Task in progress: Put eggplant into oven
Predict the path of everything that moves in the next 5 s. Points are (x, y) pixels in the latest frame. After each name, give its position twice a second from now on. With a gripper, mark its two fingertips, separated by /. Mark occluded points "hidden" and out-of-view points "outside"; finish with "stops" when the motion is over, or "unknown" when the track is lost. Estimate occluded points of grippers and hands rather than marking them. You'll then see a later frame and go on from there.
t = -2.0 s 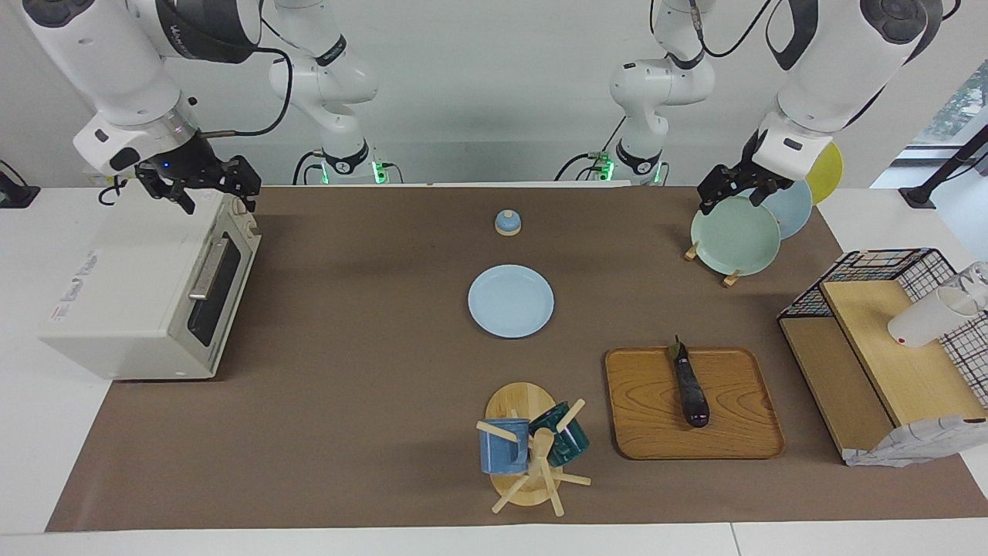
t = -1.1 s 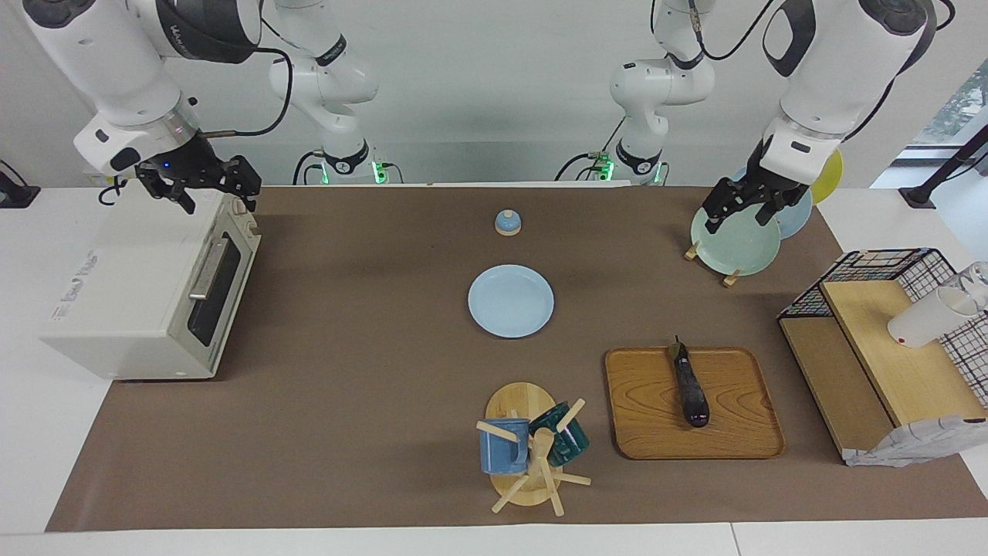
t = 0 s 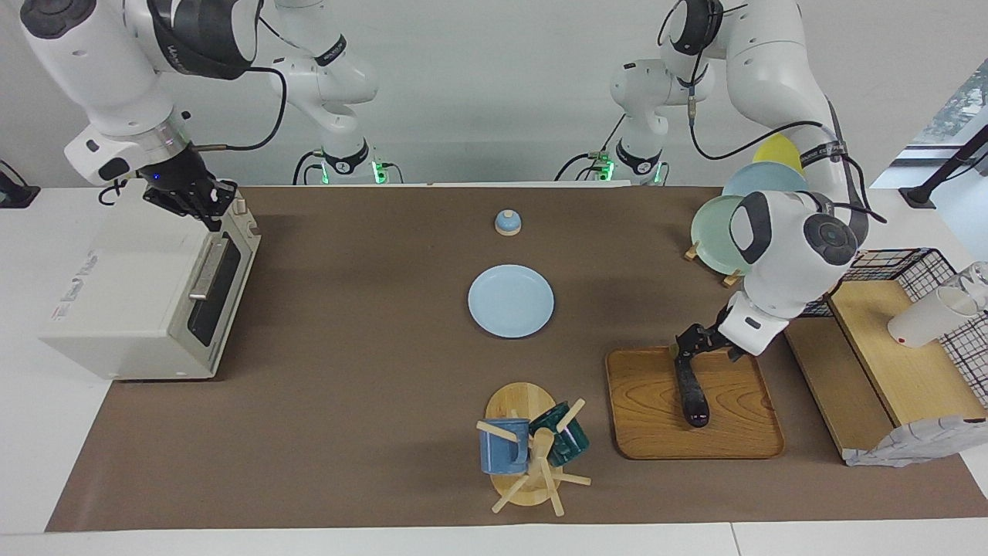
dark purple eggplant: (690, 386) (690, 386) (690, 386) (690, 384) (678, 346) (593, 301) (529, 285) (517, 285) stops
oven door with glass window: (218, 292) (218, 292) (218, 292) (218, 292) (223, 292) (238, 296) (255, 303) (262, 308) stops
robot's left gripper: (687, 366)/(730, 364) (689, 394)/(733, 394) (666, 394)/(708, 397) (678, 394)/(696, 395) (675, 359)/(694, 358) (585, 307)/(603, 304) (514, 292)/(530, 290) (506, 294)/(521, 293) (503, 296)/(535, 293) (558, 299)/(601, 292) (667, 289)/(712, 282)
robot's right gripper: (208, 233)/(209, 233) (200, 258)/(200, 258) (207, 261)/(207, 261) (210, 262)/(210, 262) (233, 267)/(234, 267) (272, 281)/(273, 281) (298, 300)/(298, 300) (307, 309)/(308, 309) (311, 313)/(311, 313) (313, 315)/(313, 315) (331, 314)/(332, 314)

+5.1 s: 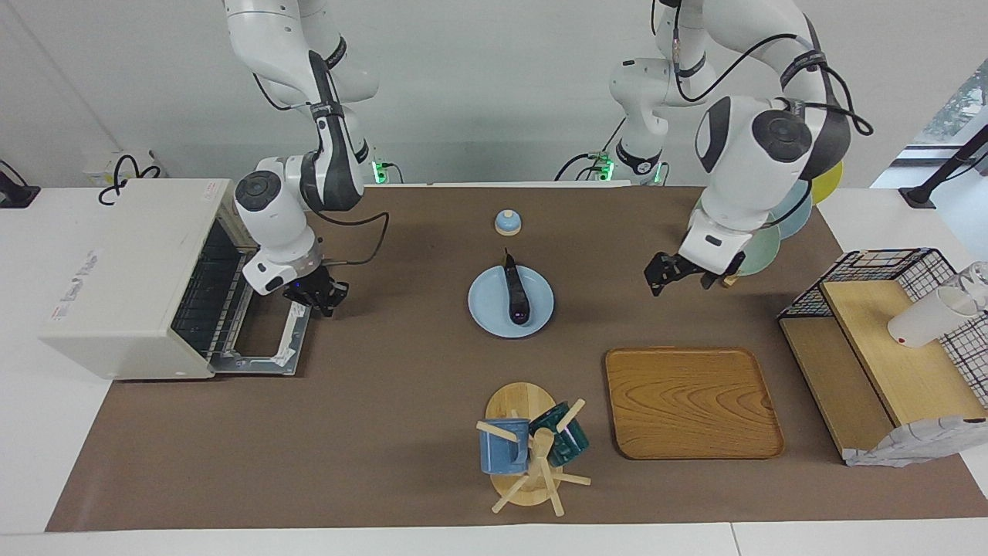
dark purple eggplant: (516, 292) (516, 292) (516, 292) (516, 292) (516, 292) (513, 293) (499, 288) (478, 285) (389, 282) (311, 290) (226, 305)
light blue plate: (511, 300) (511, 300) (511, 300) (511, 300) (511, 300) (509, 301) (496, 295) (478, 288) (391, 283) (316, 289) (237, 302)
robot's left gripper: (676, 284)/(723, 278) (707, 235)/(755, 228) (699, 219)/(748, 213) (708, 209)/(756, 204) stops
robot's right gripper: (333, 313)/(335, 313) (388, 291)/(415, 290) (483, 275)/(507, 275) (540, 292)/(559, 291) (540, 292)/(558, 291) (539, 292)/(548, 291) (536, 291)/(538, 291) (508, 283)/(509, 283) (424, 285)/(425, 285) (332, 281)/(333, 281) (261, 300)/(262, 300)

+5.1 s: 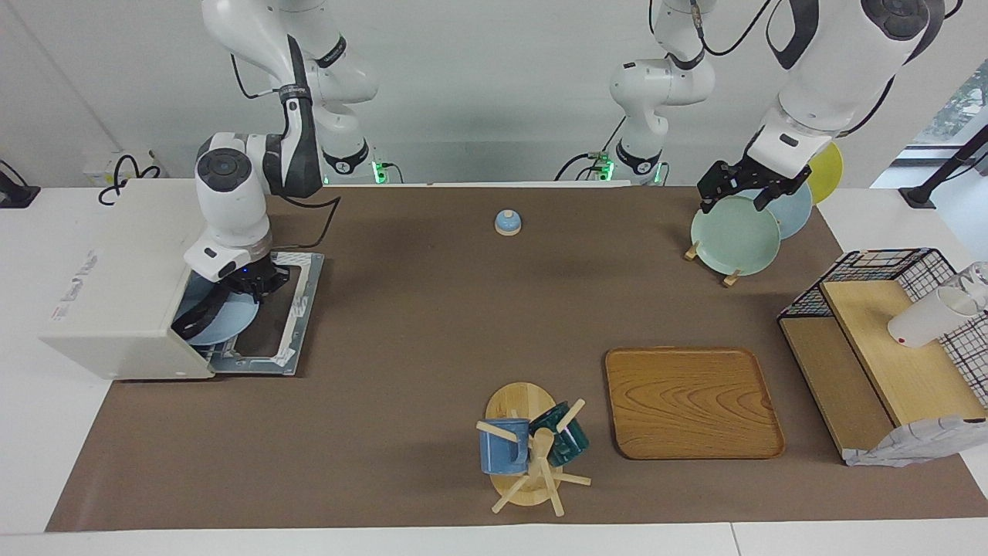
light blue plate: (216, 306) (218, 306) (219, 304) (218, 303) (218, 303) (218, 303) (218, 303) (217, 302) (197, 299) (182, 298) (182, 298)
oven door with glass window: (267, 312) (267, 312) (267, 312) (267, 312) (267, 312) (267, 312) (267, 312) (266, 311) (241, 300) (218, 292) (218, 292)
robot's right gripper: (257, 301)/(258, 301) (256, 299)/(264, 298) (255, 288)/(268, 288) (295, 292)/(296, 292) (321, 323)/(321, 323) (320, 331)/(321, 331) (316, 327)/(316, 327) (308, 319)/(308, 319) (261, 287)/(262, 287) (211, 266)/(211, 266) (220, 232)/(220, 232)

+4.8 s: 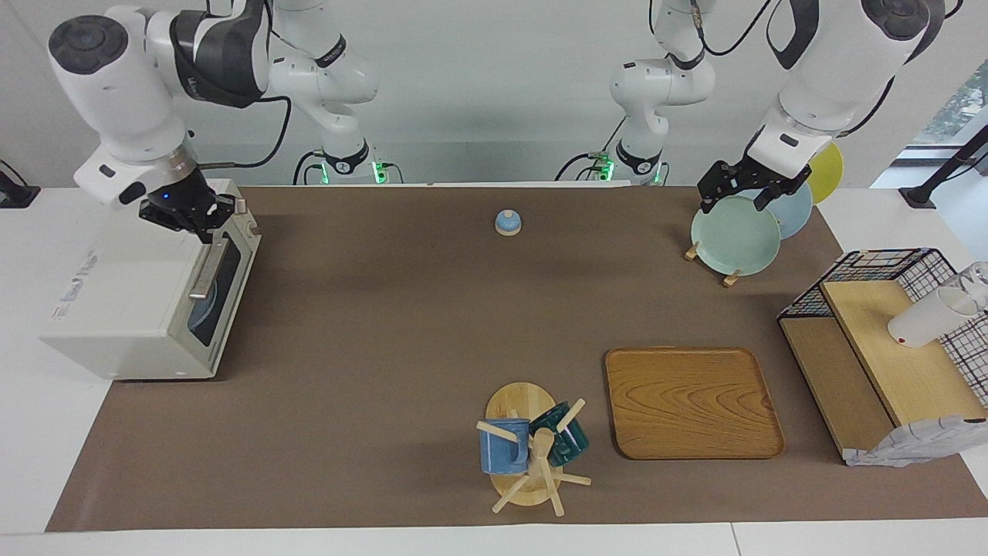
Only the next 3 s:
robot's right gripper: (205, 241)/(205, 241) (228, 235)/(243, 234) (208, 225)/(264, 225) (207, 223)/(263, 223) (207, 221)/(264, 221) stops

